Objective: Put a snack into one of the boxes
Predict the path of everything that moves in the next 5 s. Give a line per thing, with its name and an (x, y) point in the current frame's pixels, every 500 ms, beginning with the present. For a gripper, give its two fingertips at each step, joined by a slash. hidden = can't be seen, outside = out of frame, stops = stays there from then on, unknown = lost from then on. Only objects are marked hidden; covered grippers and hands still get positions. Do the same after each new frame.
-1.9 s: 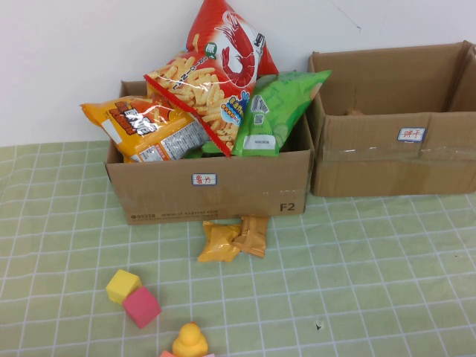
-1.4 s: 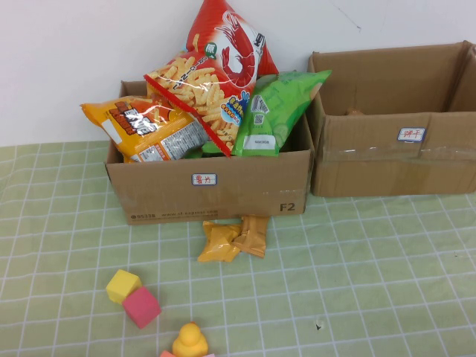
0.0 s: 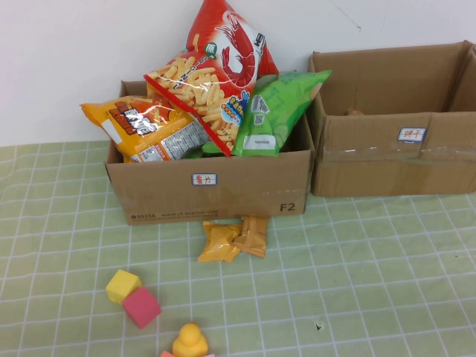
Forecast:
yellow snack packet: (219, 242) (219, 242) (219, 242) (219, 242) (219, 242) (219, 242) (219, 242) (216, 242) (240, 221) (283, 185) (342, 75)
robot's left gripper: outside outside outside outside (29, 209)/(29, 209) (201, 190)/(201, 190) (201, 206)/(231, 216) (209, 208)/(225, 214) (209, 216)/(217, 218) (225, 193)/(233, 196) outside

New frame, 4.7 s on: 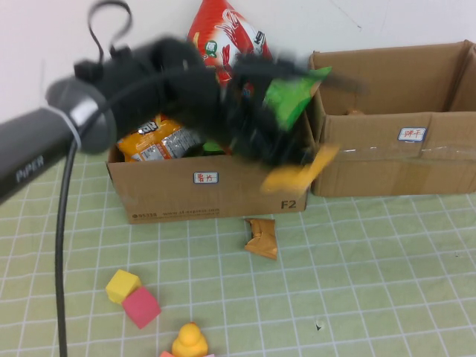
yellow snack packet: (300, 171) (370, 10) (339, 109) (343, 112) (343, 112) (343, 112) (343, 112) (343, 112) (343, 112) hidden hidden
brown snack packet: (261, 238) (261, 238) (261, 238) (261, 238) (261, 238) (261, 238) (261, 238) (274, 228) (303, 219) (398, 93) hidden
robot's left gripper: (282, 115)/(290, 117) outside outside/(386, 3) outside (221, 87)/(221, 87) (244, 200)/(244, 200) (245, 199)/(277, 212) (260, 211)/(277, 215) (291, 208)/(293, 209) (372, 87)/(374, 88) (351, 29)/(368, 33)
robot's right gripper: outside outside outside outside outside outside outside outside (467, 240)/(467, 240) (439, 263)/(439, 263) (425, 269)/(425, 269)

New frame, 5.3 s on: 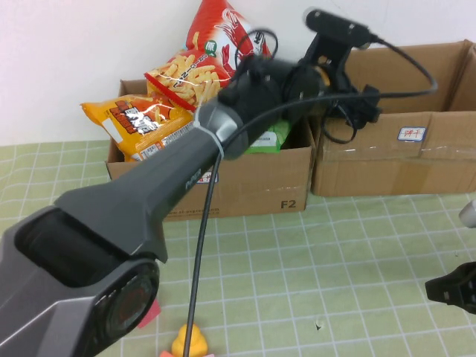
robot's left gripper: (319, 46)/(364, 58) outside outside outside outside outside outside outside outside outside outside
robot's right gripper: (422, 270)/(422, 270) (430, 238)/(430, 238) outside outside outside outside outside stops

